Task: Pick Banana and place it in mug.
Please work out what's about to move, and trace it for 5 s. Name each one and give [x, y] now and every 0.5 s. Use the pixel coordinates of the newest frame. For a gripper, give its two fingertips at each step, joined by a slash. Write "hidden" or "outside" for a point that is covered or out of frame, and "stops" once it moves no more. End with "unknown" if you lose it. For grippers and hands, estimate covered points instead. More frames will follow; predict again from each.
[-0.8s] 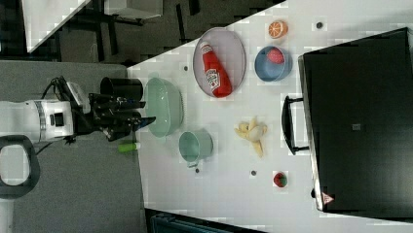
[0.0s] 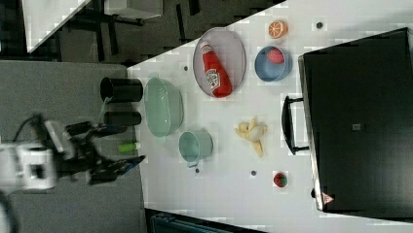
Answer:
peeled yellow toy banana: [252, 134] [252, 134] [252, 134] [252, 134] [252, 135] [252, 138] [216, 138] [167, 136] [158, 147] [156, 155] [178, 152]
black robot gripper: [127, 129]/[145, 156] [193, 135]/[207, 159] [229, 135]/[241, 156] [240, 131]/[253, 149] [247, 130]/[259, 145] [245, 134]/[253, 145] [209, 134]/[217, 144] [159, 132]/[170, 143] [151, 142]/[161, 152] [151, 151]/[159, 160] [172, 148]/[178, 157]

